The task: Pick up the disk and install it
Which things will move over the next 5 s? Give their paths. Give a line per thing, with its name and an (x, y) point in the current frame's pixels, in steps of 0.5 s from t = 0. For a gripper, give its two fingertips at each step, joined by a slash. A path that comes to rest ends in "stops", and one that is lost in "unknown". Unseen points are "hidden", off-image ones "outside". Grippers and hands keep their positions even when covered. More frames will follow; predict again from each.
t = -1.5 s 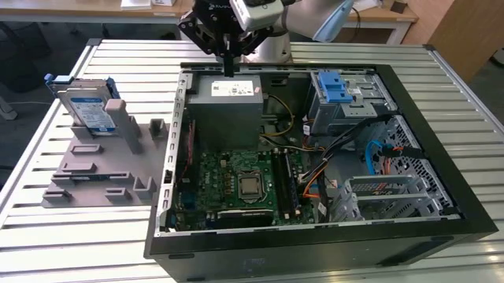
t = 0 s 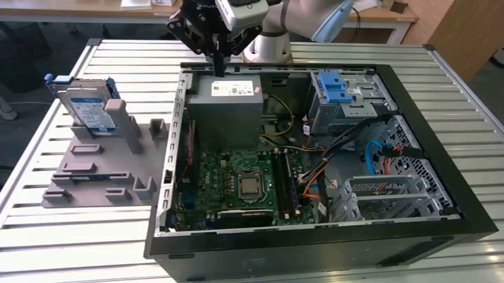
gripper: (221, 75)/(220, 75) (218, 75)/(218, 75) (216, 75)/(215, 75) (214, 75)/(213, 75) (211, 75)/(210, 75) (207, 75)/(206, 75) (200, 74)/(199, 74) (195, 72)/(194, 72) (192, 71)/(192, 71) (189, 70)/(189, 70) (187, 69)/(187, 69)

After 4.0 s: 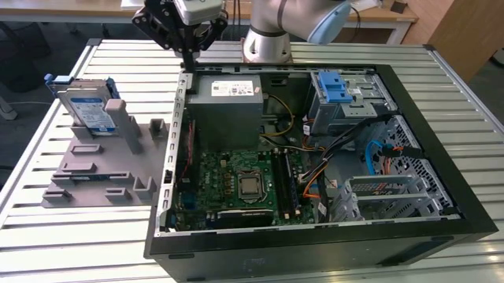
gripper: (192, 71)/(192, 71) (189, 70)/(189, 70) (187, 69)/(187, 69) (185, 69)/(184, 69) (183, 68)/(182, 68) (180, 67)/(180, 67) (177, 67)/(177, 67) (174, 67)/(174, 67) (171, 66)/(171, 66) (167, 66)/(167, 66) (163, 66)/(162, 66)

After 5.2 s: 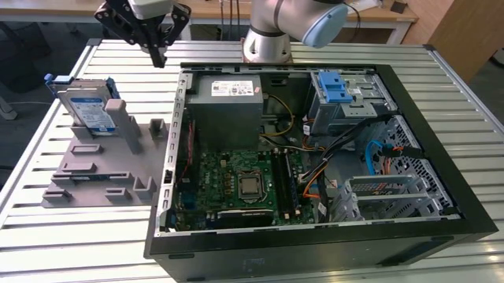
gripper: (161, 66)/(161, 66) (157, 66)/(156, 66) (153, 66)/(152, 66) (149, 66)/(148, 66) (146, 65)/(145, 65) (142, 65)/(142, 65) (140, 64)/(139, 64) (137, 64)/(136, 64) (134, 64)/(133, 64) (130, 64)/(130, 64) (126, 64)/(126, 64)

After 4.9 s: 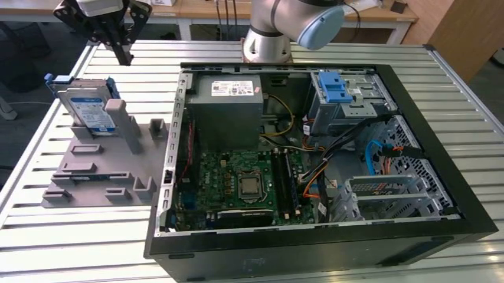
gripper: (127, 64)/(127, 64) (123, 64)/(123, 64) (119, 64)/(118, 64) (115, 64)/(114, 64) (111, 65)/(110, 65) (107, 65)/(107, 65) (105, 65)/(105, 65) (103, 66)/(103, 66) (99, 65)/(98, 65) (94, 65)/(94, 65) (90, 64)/(89, 64)

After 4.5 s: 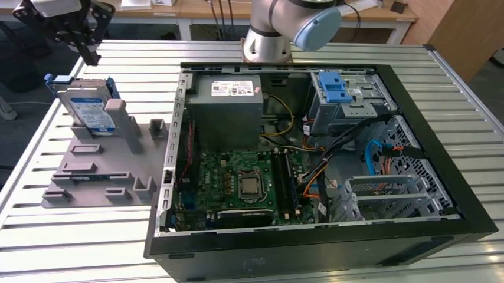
gripper: (94, 65)/(94, 65) (90, 64)/(89, 64) (85, 64)/(85, 64) (82, 64)/(81, 64) (78, 64)/(77, 64) (73, 64)/(73, 64) (69, 64)/(69, 64) (65, 64)/(65, 64) (61, 64)/(61, 64) (58, 64)/(57, 64) (54, 64)/(54, 64)

